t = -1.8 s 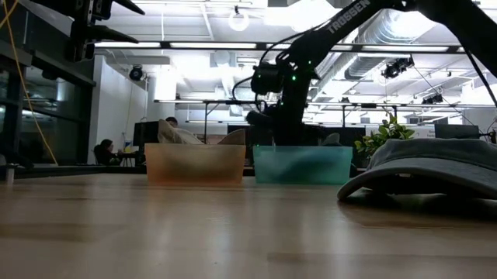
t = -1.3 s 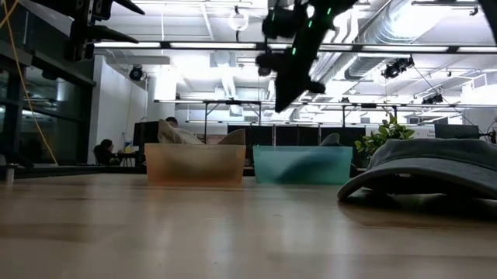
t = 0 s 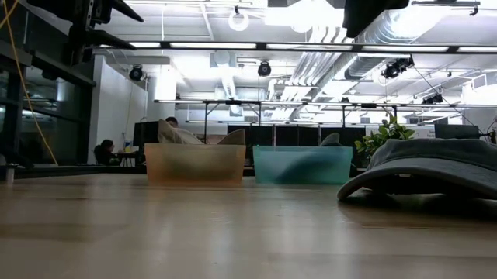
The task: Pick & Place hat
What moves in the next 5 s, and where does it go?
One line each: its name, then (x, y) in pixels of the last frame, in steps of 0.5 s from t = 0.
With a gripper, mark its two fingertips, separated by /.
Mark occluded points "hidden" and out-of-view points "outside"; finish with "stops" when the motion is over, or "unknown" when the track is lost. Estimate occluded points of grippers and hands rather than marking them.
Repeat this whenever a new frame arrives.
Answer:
robot's left gripper: (137, 44)/(142, 20) (133, 48)/(139, 25) (125, 43)/(128, 17) (120, 41)/(122, 14) (116, 42)/(118, 15) stops
robot's right gripper: (349, 29)/(352, 38) (340, 52)/(356, 82) (350, 44)/(370, 82) (337, 45)/(359, 81) (376, 22)/(384, 51) outside (449, 133)/(470, 130) (422, 129)/(475, 143) (452, 129)/outside (476, 144)/outside (465, 178)/outside

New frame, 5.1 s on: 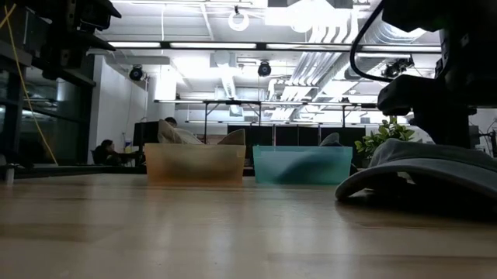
dark grey baseball cap: (432, 170) (430, 172) (415, 161) (369, 114) (322, 67) (299, 23) (289, 5) (283, 1) (279, 0) stops
robot's left gripper: (113, 43)/(118, 16) (113, 43)/(118, 16) (112, 43)/(117, 15) (115, 36)/(122, 8) (147, 3)/outside outside outside outside outside outside outside
robot's right gripper: (468, 181)/outside (485, 184)/(488, 184) (438, 151)/(438, 151) (389, 82)/(389, 82) (333, 30)/(333, 30) outside outside outside outside outside outside

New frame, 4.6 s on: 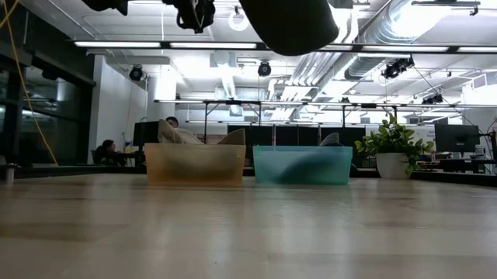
dark grey baseball cap: (276, 0) (278, 3) (277, 11) (263, 37) (253, 58) (243, 47) (251, 48) (261, 52) (255, 53) (249, 60) (251, 59)
robot's left gripper: outside outside outside outside (252, 6)/(252, 6) outside (225, 12)/(225, 12) (232, 17)/(232, 17) stops
robot's right gripper: outside outside outside outside outside outside outside outside outside/(267, 6) (255, 30)/(253, 37) (266, 29)/(264, 39)

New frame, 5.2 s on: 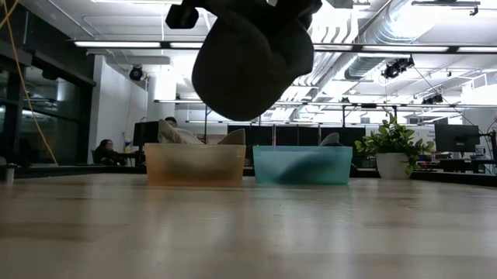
dark grey baseball cap: (252, 58) (254, 57) (257, 53) (261, 49) (268, 57) (278, 73) (291, 81) (314, 85) (323, 65) (324, 67) (311, 58)
robot's left gripper: (231, 16)/(231, 16) (233, 15)/(233, 15) (233, 14)/(233, 14) (234, 13)/(234, 13) (234, 15)/(235, 14) (228, 27)/(243, 1) (218, 20)/outside (200, 15)/outside (198, 30)/outside (164, 50)/(169, 11) (139, 78)/(141, 46)
robot's right gripper: (266, 31)/(265, 43) (253, 27)/(252, 42) (247, 38)/(247, 53) (249, 41)/(249, 42) (253, 40)/(253, 40) (254, 41)/(254, 41) (267, 52)/(267, 52) (298, 61)/(298, 61) (307, 37)/(307, 37) (306, 46)/(306, 46) (287, 26)/(287, 26)

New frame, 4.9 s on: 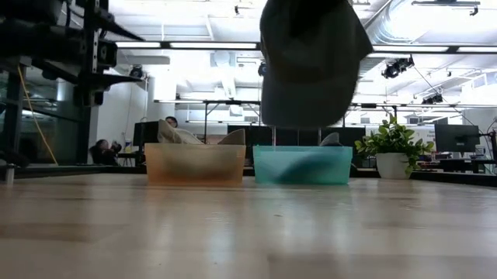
dark grey baseball cap: (312, 57) (305, 61) (297, 65) (289, 77) (281, 97) (280, 108) (280, 112) (281, 116) (282, 121) (286, 131) (294, 135)
robot's left gripper: (142, 73)/(145, 38) (132, 93)/(133, 69) (136, 108)/(138, 87) (138, 98)/(138, 76) (133, 74)/(129, 49) (131, 57)/(123, 31) (125, 46)/(115, 18) (118, 32)/(105, 5) (117, 35)/(104, 7) (117, 35)/(104, 8) (117, 40)/(105, 13)
robot's right gripper: (292, 34)/(292, 34) (287, 21)/(287, 21) (284, 34)/(284, 34) (278, 57)/(278, 57) (267, 79)/(267, 79) (270, 90)/(270, 90) (270, 94)/(270, 94) (272, 98)/(272, 98) (272, 106)/(272, 106) (273, 124)/(273, 124) (287, 137)/(286, 137)

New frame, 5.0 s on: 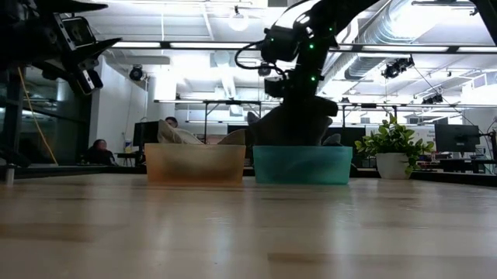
dark grey baseball cap: (294, 135) (297, 139) (299, 141) (304, 145) (306, 147) (306, 147) (306, 147) (307, 148) (308, 153) (310, 160) (308, 159)
robot's left gripper: (117, 40)/(105, 13) (117, 40)/(105, 13) (117, 43)/(106, 15) (117, 44)/(106, 17) (117, 48)/(107, 20) (117, 48)/(107, 21) (117, 49)/(107, 22) (117, 51)/(107, 24) stops
robot's right gripper: (287, 137)/(286, 137) (293, 141)/(291, 140) (299, 142)/(293, 137) (306, 143)/(299, 139) (318, 141)/(309, 139) (326, 124)/(316, 123) (311, 108)/(313, 111) (305, 116)/(305, 116) (311, 143)/(311, 143) (314, 156)/(314, 156) (306, 152)/(306, 152)

